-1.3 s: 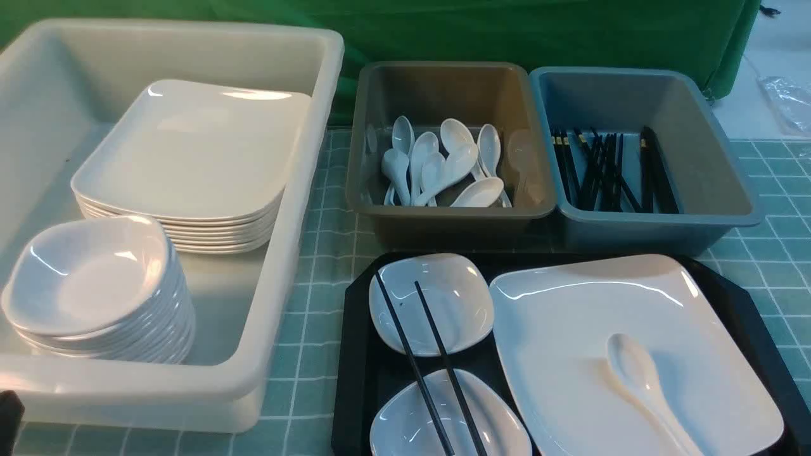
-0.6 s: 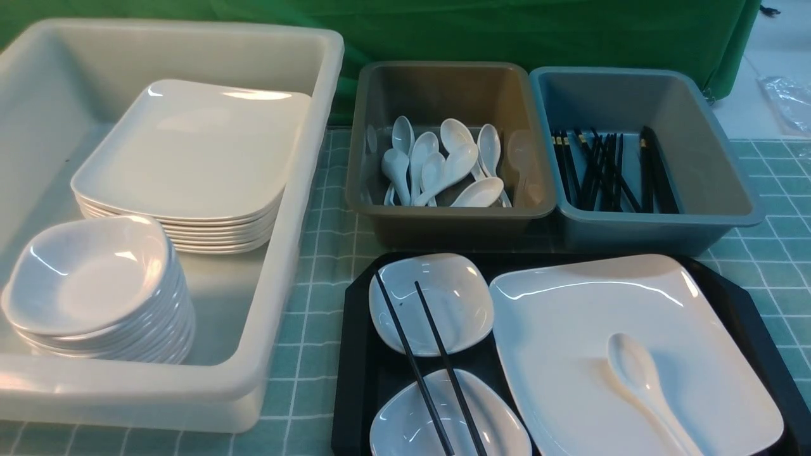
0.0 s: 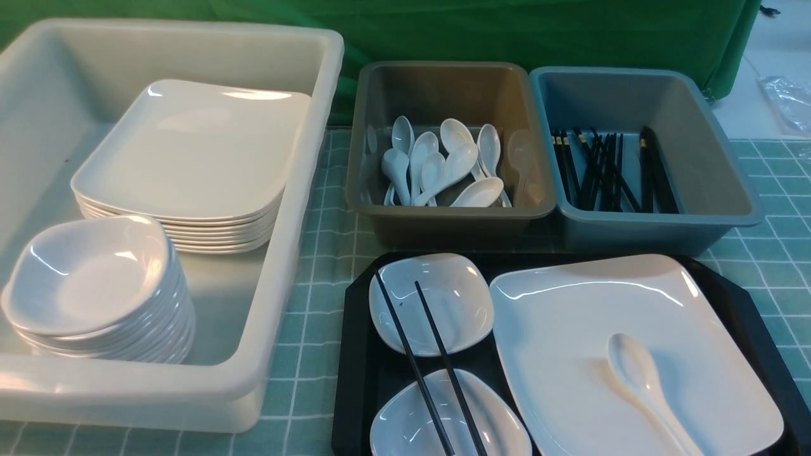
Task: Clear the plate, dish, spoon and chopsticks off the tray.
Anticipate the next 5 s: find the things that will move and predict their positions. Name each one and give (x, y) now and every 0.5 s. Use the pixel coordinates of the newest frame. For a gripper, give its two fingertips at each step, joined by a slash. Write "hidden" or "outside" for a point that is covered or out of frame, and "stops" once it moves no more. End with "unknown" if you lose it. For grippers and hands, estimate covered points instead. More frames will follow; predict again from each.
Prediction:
white soup spoon: (651, 393) (651, 393) (651, 393) (651, 393) (651, 393) (570, 222) (482, 138) (434, 170) (447, 176) stops
black chopstick: (418, 372) (418, 372) (418, 372) (418, 372) (418, 372) (418, 372) (418, 372) (418, 372) (418, 372) (418, 372) (436, 374)
robot's left gripper: outside outside (165, 292)/(165, 292) (167, 447)/(167, 447) outside outside (253, 443)/(253, 443) (262, 438)/(262, 438) (427, 394)/(432, 395) (427, 425)/(493, 426) (441, 435)/(474, 435)
robot's right gripper: outside outside outside (686, 393)/(719, 378) (637, 416)/(681, 395) (602, 345)/(617, 339) (461, 77)/(475, 75) (477, 93)/(511, 82) (781, 69)/(786, 68) outside outside

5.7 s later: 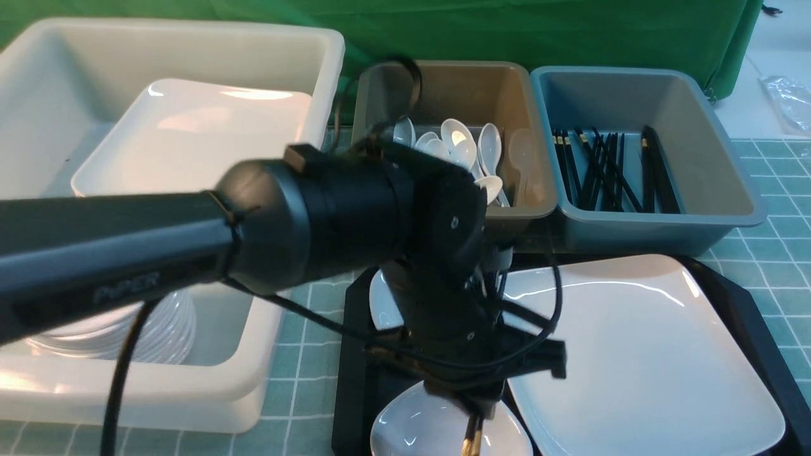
black chopstick: (485, 348) (592, 172) (619, 137) (618, 128) (615, 118) (595, 84) (591, 98) (593, 118) (609, 158) (613, 169) (613, 170)
black chopstick: (492, 351) (595, 164) (613, 81) (591, 51) (565, 28) (550, 11) (560, 20) (570, 30) (581, 65) (585, 80) (608, 171)
robot's left gripper: (479, 409)/(482, 409) (592, 223)/(596, 223) (632, 116)/(635, 116) (590, 91)/(592, 89) (588, 62)/(590, 60) (565, 27)/(567, 25) (568, 50)/(570, 48) (573, 56)/(575, 54) (591, 112)/(596, 111) (611, 153)/(616, 152) (602, 160)/(628, 157)

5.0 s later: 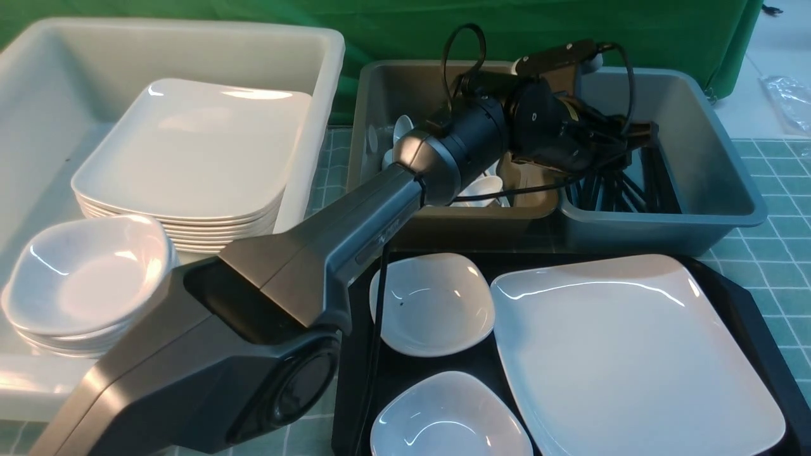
black chopstick: (608, 171) (608, 171) (630, 149) (608, 171) stops
robot's left gripper: (602, 160)/(628, 157) (598, 148)/(627, 146) (636, 111)/(645, 109) (582, 167)/(637, 166) (554, 94)/(603, 99) (551, 151)/(553, 152) (528, 36)/(529, 36) (405, 373)/(406, 374) (392, 369)/(428, 387) (390, 387)/(437, 409) (406, 414)/(418, 418)
robot's right gripper: outside outside outside outside outside outside (809, 251)/outside (798, 271)/outside (792, 273)/outside stops

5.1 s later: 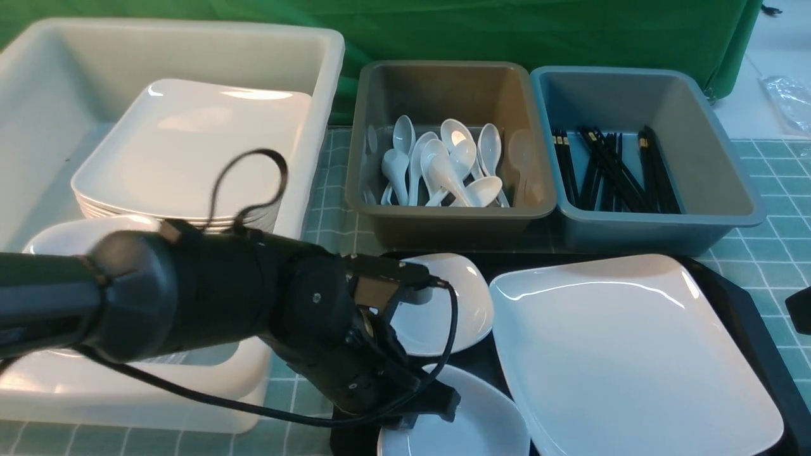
small white dish: (452, 429) (400, 305) (77, 231) (52, 239) (71, 266) (86, 267) stops
small white dish: (431, 304) (431, 304) (431, 304) (431, 304) (431, 304) (431, 304) (431, 304) (431, 304) (422, 307) (409, 281) (204, 215)
white square plate: (629, 364) (629, 364) (629, 364) (629, 364) (629, 364) (629, 364) (629, 364) (629, 364) (617, 363) (608, 362) (608, 362)
black tray: (574, 385) (574, 385) (574, 385) (574, 385) (574, 385) (574, 385) (574, 385) (574, 385) (563, 386) (555, 388) (555, 388)
robot's left gripper: (405, 415)/(413, 417) (334, 278)/(337, 278) outside outside outside (345, 220)/(347, 220) (434, 342)/(462, 368) (428, 329)/(456, 363) (445, 331)/(453, 340) (438, 305)/(440, 306) (223, 123)/(226, 124)
robot's right gripper: (791, 270)/outside (790, 266)/outside (787, 255)/outside (786, 253)/outside (785, 253)/outside (783, 252)/outside (783, 251)/outside (783, 251)/outside (783, 251)/outside (782, 248)/outside (778, 234)/(809, 224)

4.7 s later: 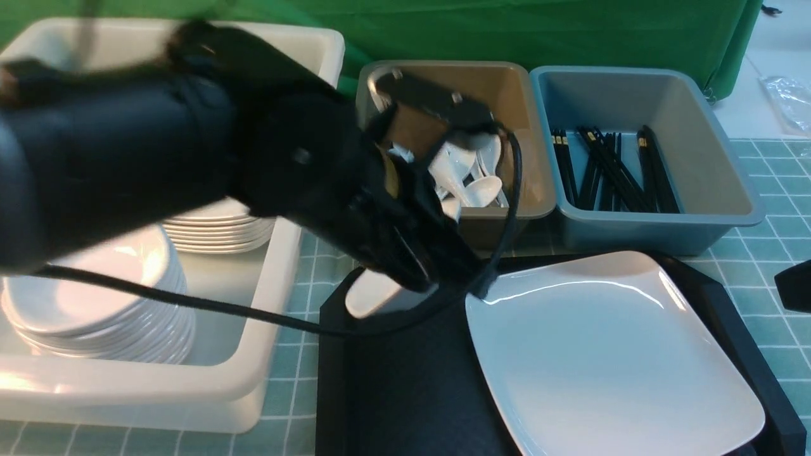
small white dish: (404, 258) (71, 186) (90, 230) (93, 255) (81, 265) (81, 265) hidden hidden hidden (81, 265) (81, 265)
white square plate: (608, 362) (608, 362) (608, 362) (608, 362) (608, 362) (608, 362) (610, 363) (612, 363) (620, 379) (601, 366) (568, 324)
robot's left gripper: (434, 263)/(436, 264) (93, 168)/(95, 168) (112, 215)/(116, 215) (88, 194)/(153, 200) (341, 215)/(347, 214) (446, 288)/(477, 284) (438, 297)/(487, 292) (470, 307)/(516, 306) (492, 320)/(503, 319) (492, 274)/(495, 274) (487, 206)/(489, 207)
robot's right gripper: (781, 246)/outside (778, 233)/(809, 224) stops

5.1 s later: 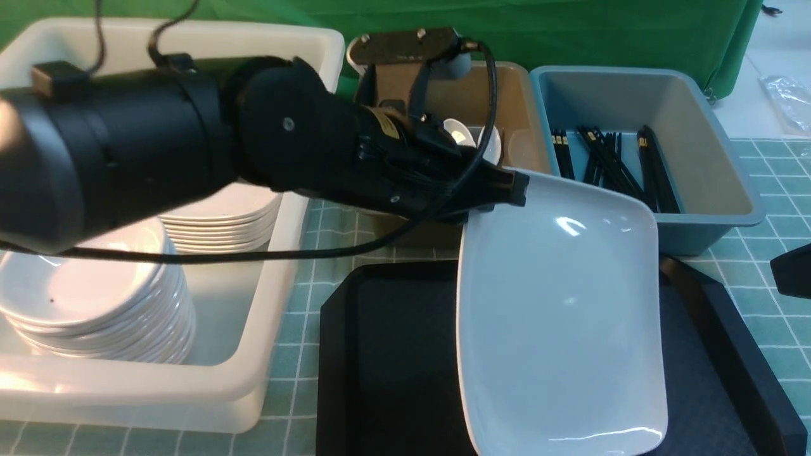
white square plate: (561, 314) (496, 205) (277, 55) (131, 40) (140, 78) (180, 121) (189, 134) (191, 140) stops
robot's left gripper: (485, 197)/(487, 197) (403, 114)/(406, 114) outside outside (24, 62)/(26, 60) (65, 141)/(73, 134) (56, 180)/(97, 153) (72, 94)/(84, 90) (216, 70)/(216, 70) (75, 344)/(75, 344) (68, 356)/(69, 356)
robot's right gripper: (778, 231)/(809, 221) (778, 231)/(809, 221) (778, 231)/(809, 221) (778, 230)/(809, 220) (776, 221)/(807, 211) (767, 223)/(797, 214) (767, 223)/(797, 214) (797, 141)/outside outside outside outside

